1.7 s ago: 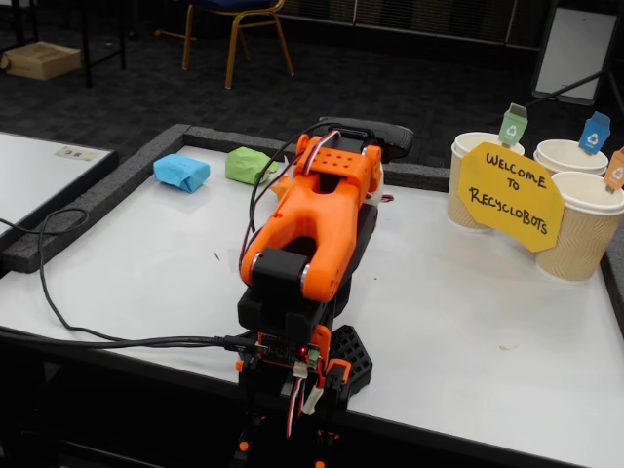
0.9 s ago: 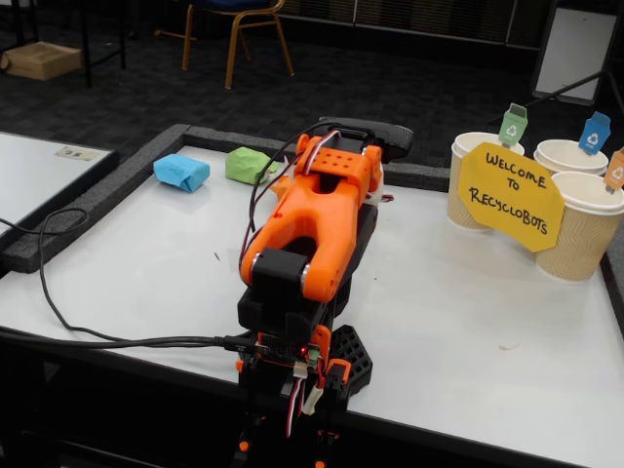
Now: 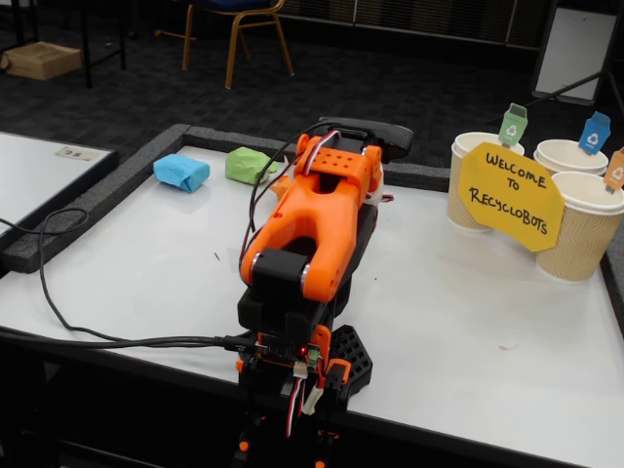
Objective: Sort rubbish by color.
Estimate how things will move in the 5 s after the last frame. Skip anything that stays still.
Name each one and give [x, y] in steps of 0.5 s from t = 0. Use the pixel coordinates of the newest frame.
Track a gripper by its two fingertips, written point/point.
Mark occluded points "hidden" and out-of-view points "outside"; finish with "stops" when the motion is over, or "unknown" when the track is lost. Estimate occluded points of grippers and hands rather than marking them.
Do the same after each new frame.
gripper: [357, 247]/[358, 245] [357, 247]/[358, 245] [357, 247]/[358, 245] [357, 247]/[358, 245] [357, 247]/[358, 245] [357, 247]/[358, 245] [357, 247]/[358, 245] [357, 247]/[358, 245] [357, 247]/[358, 245] [360, 245]/[360, 243] [362, 232]/[363, 229]

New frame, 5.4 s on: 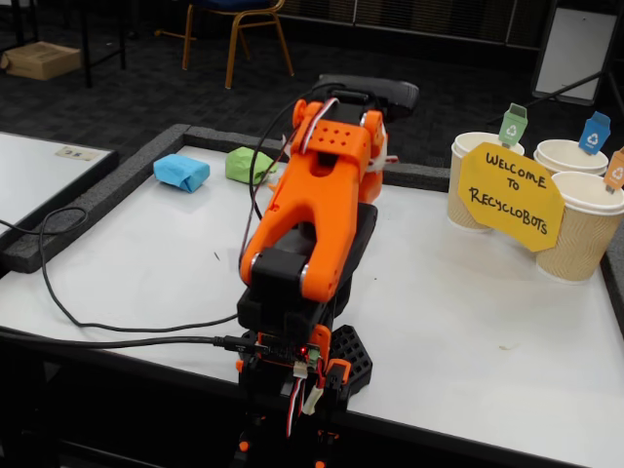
gripper: [363, 208]/[364, 205] [360, 168]/[360, 166] [355, 155]/[355, 152] [308, 167]/[308, 165] [262, 108]/[261, 106] [265, 81]/[264, 77] [301, 77]/[300, 73] [300, 108]/[300, 104] [294, 172]/[294, 169] [296, 182]/[296, 179] [295, 188]/[295, 178]

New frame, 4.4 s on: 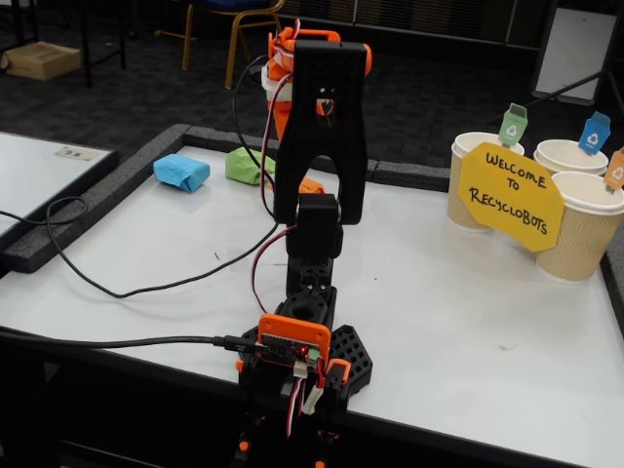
orange paper wad: [296, 189] [296, 189] [296, 189] [295, 190] [293, 190] [292, 187] [293, 182] [291, 119] hidden [384, 117] [431, 119]
gripper: [296, 186]/[296, 184] [295, 182]/[295, 173] [294, 186]/[297, 176] [301, 197]/[308, 187] [292, 212]/[298, 203] [292, 209]/[295, 206] [294, 194]/[296, 190] [301, 131]/[302, 126] [334, 134]/[335, 128] [373, 129]/[374, 122] [415, 134]/[416, 126]

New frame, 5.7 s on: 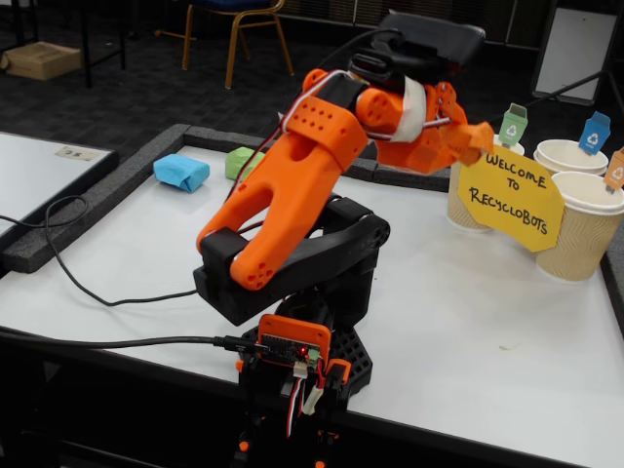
orange paper wad: [466, 141] [486, 122] [530, 107] [578, 133] [582, 151] [586, 169] [589, 183] stops
gripper: [459, 155]/[461, 147] [461, 140]/[463, 132] [526, 124]/[529, 117] [577, 142]/[581, 136] [597, 149]/[602, 141] [593, 155]/[601, 141] [589, 160]/[601, 142] [581, 124]/[584, 119] [475, 109]/[475, 109] [360, 112]/[360, 112] [269, 125]/[269, 125]

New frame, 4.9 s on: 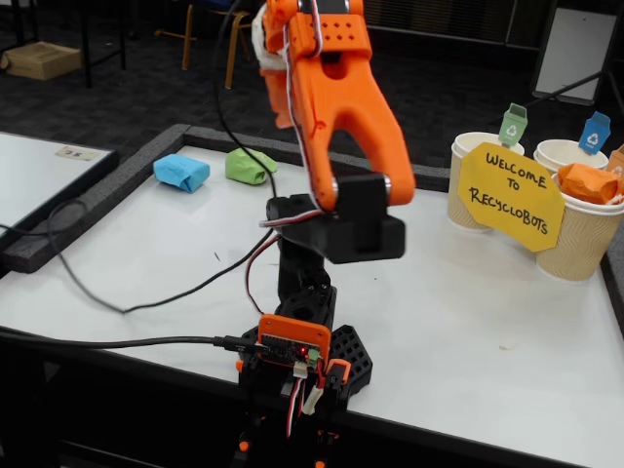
green paper wad: [251, 166] [251, 166] [251, 166] [251, 166] [251, 166] [250, 166] [249, 166] [249, 166] [247, 168] [244, 169] [260, 156]
gripper: [280, 124]/[280, 124] [255, 119]/[255, 119] [238, 105]/[238, 105] [247, 135]/[245, 130] [269, 158]/[265, 147] [249, 166]/[243, 150] [264, 173]/[258, 157] [256, 173]/[255, 156] [245, 179]/[249, 164] [244, 179]/[246, 175] [246, 178]/[247, 175]

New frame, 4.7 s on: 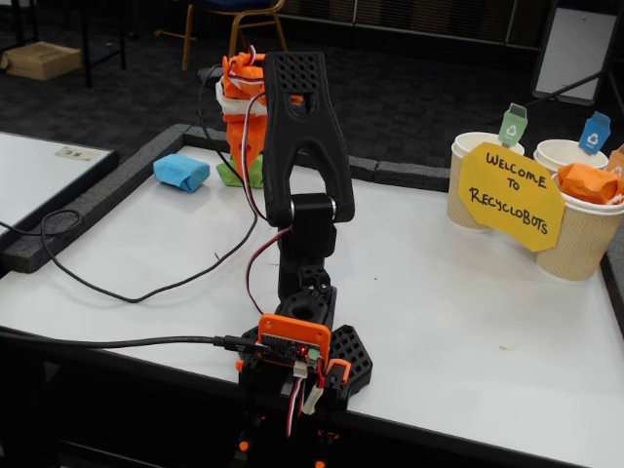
green paper wad: [244, 170] [271, 147] [301, 126] [342, 115] [382, 103] [424, 103] [456, 117] [457, 121] [443, 116] [448, 130] [454, 127]
gripper: [244, 178]/[245, 175] [254, 175]/[254, 172] [310, 125]/[311, 121] [341, 52]/[342, 46] [356, 93]/[357, 88] [411, 123]/[412, 118] [449, 135]/[451, 130] [442, 136]/[444, 130] [427, 130]/[429, 125] [433, 143]/[434, 138] [452, 149]/[454, 143]

